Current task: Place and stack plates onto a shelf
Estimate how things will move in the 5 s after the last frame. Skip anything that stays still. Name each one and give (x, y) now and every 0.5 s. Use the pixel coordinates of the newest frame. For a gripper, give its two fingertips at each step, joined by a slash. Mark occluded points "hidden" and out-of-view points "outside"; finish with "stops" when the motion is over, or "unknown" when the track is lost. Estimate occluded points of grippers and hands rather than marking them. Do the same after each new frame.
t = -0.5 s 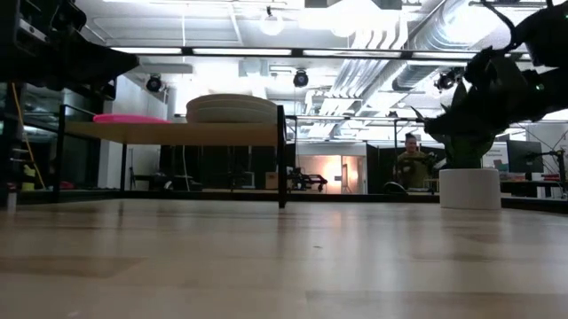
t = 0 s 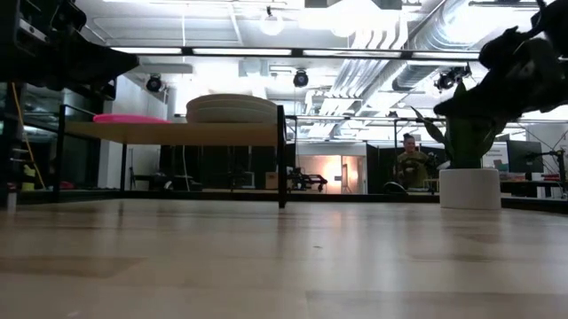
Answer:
robot's right gripper: (435, 111)/(435, 111) (447, 101)/(447, 101) (446, 70)/(446, 70) (450, 72)/(450, 72) stops

